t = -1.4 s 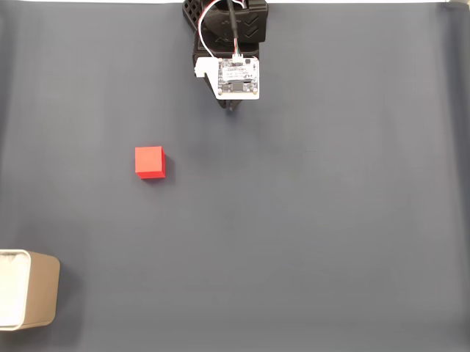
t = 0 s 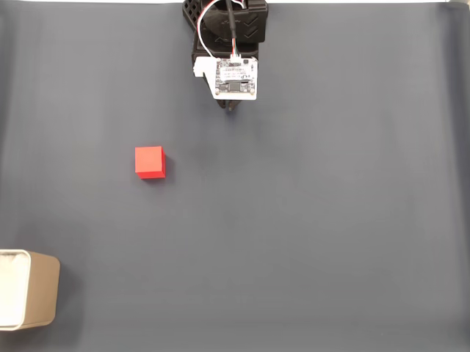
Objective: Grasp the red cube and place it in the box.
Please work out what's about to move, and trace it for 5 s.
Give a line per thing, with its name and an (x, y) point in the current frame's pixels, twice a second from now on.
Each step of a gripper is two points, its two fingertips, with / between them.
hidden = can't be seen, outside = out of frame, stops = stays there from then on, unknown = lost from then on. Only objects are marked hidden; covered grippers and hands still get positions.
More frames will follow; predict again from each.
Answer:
black robot gripper: (224, 108)/(231, 111) (218, 115)/(227, 118) (213, 121)/(224, 125) (207, 128)/(220, 132) (158, 125)/(173, 133) (115, 127)/(143, 141) (97, 132)/(142, 152) (106, 131)/(159, 155) (114, 131)/(177, 159) (118, 136)/(183, 167) (121, 145)/(186, 175)

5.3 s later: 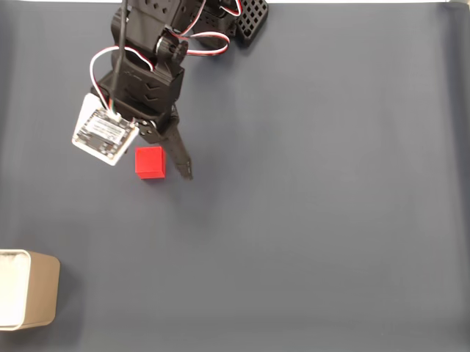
red cube: (151, 162) (151, 162) (153, 163) (155, 163) (158, 164) (159, 164) (161, 165) (161, 165) (157, 165) (144, 169) (89, 202)
black robot gripper: (126, 150)/(191, 179) (134, 149)/(197, 177) (138, 150)/(201, 177) (141, 151)/(205, 178) (144, 152)/(206, 178) (144, 155)/(196, 178) (144, 158)/(186, 178) (145, 159)/(179, 177) (143, 159)/(171, 175) (129, 165)/(160, 181) (73, 190)/(106, 216)

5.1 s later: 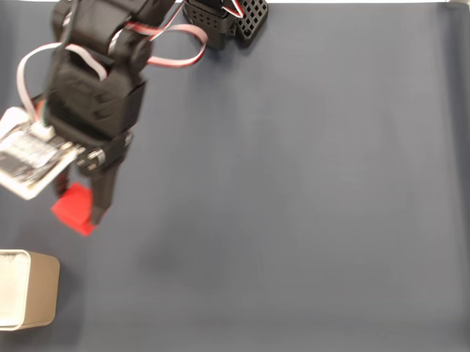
red cube: (76, 209) (37, 230) (16, 254) (3, 269) (0, 275) (2, 281) (5, 287) (9, 292) stops
black robot gripper: (60, 196)/(94, 224) (18, 216)/(50, 248) (5, 239)/(24, 272) (0, 253)/(6, 289) (0, 257)/(0, 292) (0, 257)/(1, 298) (0, 257)/(2, 308) (0, 258)/(3, 318) (0, 257)/(10, 325) (0, 255)/(12, 327) (0, 259)/(5, 315)

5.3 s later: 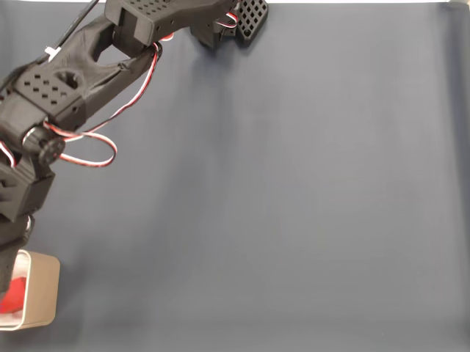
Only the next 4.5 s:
black robot gripper: (0, 263)/(0, 303) (0, 269)/(3, 278) (125, 240)/(135, 247) (198, 187)/(207, 190) (220, 153)/(228, 155) (222, 140)/(229, 141) (226, 125)/(233, 127) (225, 109)/(231, 112) stops

